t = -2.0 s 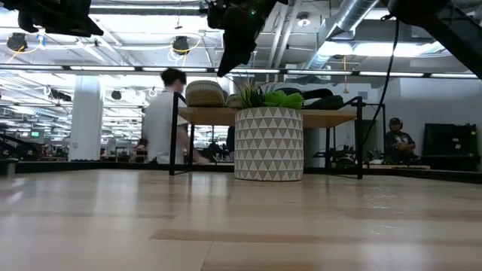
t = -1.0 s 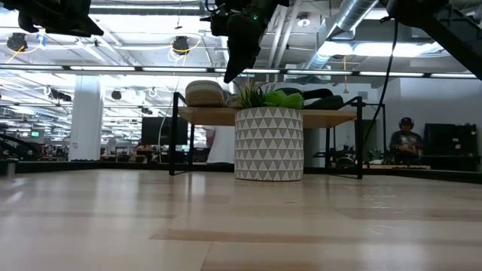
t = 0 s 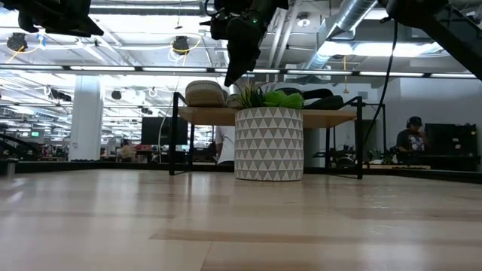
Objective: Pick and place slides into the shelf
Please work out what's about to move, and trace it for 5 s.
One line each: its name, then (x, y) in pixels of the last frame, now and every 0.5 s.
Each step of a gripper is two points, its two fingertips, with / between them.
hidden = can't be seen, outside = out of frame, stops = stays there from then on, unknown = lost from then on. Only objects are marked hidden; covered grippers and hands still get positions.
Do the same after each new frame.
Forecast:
robot's right gripper: (225, 84)/(225, 84) (223, 83)/(223, 83) (225, 84)/(225, 84) (223, 93)/(223, 93) (215, 95)/(215, 95) (231, 90)/(231, 90) (236, 63)/(236, 63) (248, 74)/(248, 74) (255, 86)/(255, 86) (252, 108)/(252, 108) (254, 109)/(254, 109)

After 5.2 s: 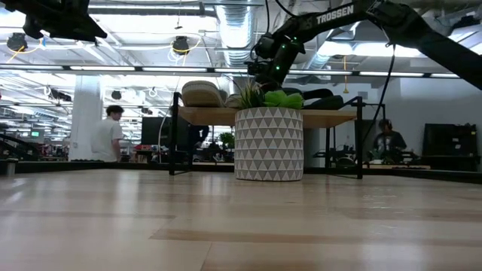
robot's right gripper: (255, 109)/(255, 109) (255, 110)/(255, 110) (250, 107)/(250, 107) (246, 105)/(246, 105) (246, 106)/(246, 106) (245, 105)/(245, 105) (263, 83)/(263, 83) (311, 59)/(311, 59) (305, 63)/(305, 63) (323, 68)/(323, 68) (328, 49)/(328, 49)

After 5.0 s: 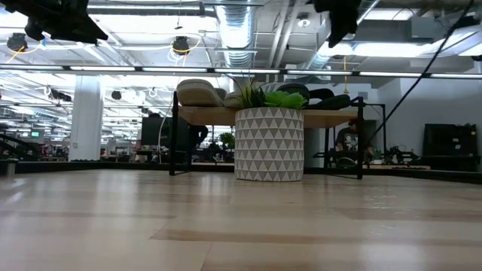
robot's right gripper: (328, 49)/(328, 49) (344, 49)/(344, 49) (314, 79)/(314, 79) (311, 92)/(311, 92) (312, 90)/(312, 90) (303, 103)/(303, 103) (296, 97)/(296, 97) (299, 101)/(299, 101) (311, 83)/(311, 83) (314, 68)/(314, 68) (307, 87)/(307, 87)

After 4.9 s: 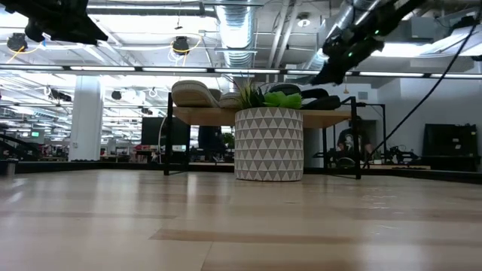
robot's right gripper: (311, 81)/(311, 81) (298, 97)/(298, 97) (301, 102)/(301, 102) (298, 103)/(298, 103) (295, 102)/(295, 102) (295, 102)/(295, 102) (293, 74)/(293, 74) (304, 49)/(304, 49) (289, 53)/(289, 53) (284, 75)/(284, 75) (285, 80)/(285, 80)

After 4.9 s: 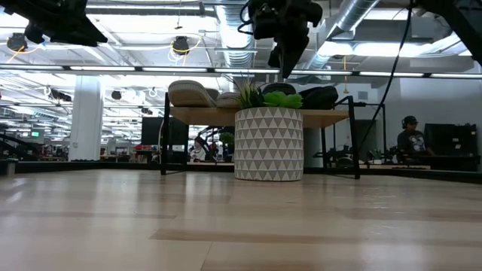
robot's left gripper: (98, 45)/(107, 43) (98, 45)/(107, 43) (98, 45)/(107, 42) (98, 45)/(107, 42) (98, 46)/(107, 43) (95, 41)/(105, 39) (104, 28)/(107, 22) (97, 9)/outside (92, 8)/outside (86, 24)/(81, 7) (81, 70)/(77, 54)
robot's right gripper: (284, 76)/(284, 76) (286, 84)/(286, 84) (287, 87)/(287, 87) (291, 80)/(291, 80) (301, 13)/(301, 13) outside (314, 5)/(314, 5) (321, 27)/(321, 27) (369, 21)/(369, 21) outside (403, 28)/(403, 28)

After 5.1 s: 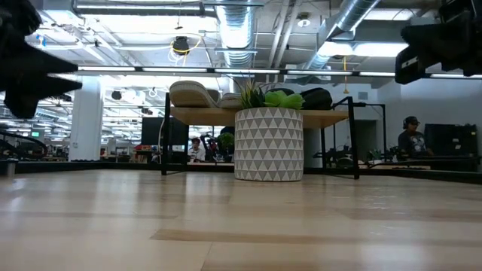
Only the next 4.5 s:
robot's left gripper: (80, 80)/(76, 65) (81, 105)/(78, 91) (92, 131)/(94, 115) outside (72, 13)/outside (72, 68)/(57, 50) (66, 67)/(49, 46) (64, 67)/(46, 46) (64, 67)/(46, 46) (46, 32)/(13, 9)
robot's right gripper: (403, 30)/(403, 30) (402, 49)/(402, 49) (400, 51)/(400, 51) (398, 53)/(398, 53) (392, 72)/(392, 72) (394, 125)/(394, 125) (398, 102)/(398, 102) (413, 31)/(413, 31) (463, 39)/(463, 39) outside

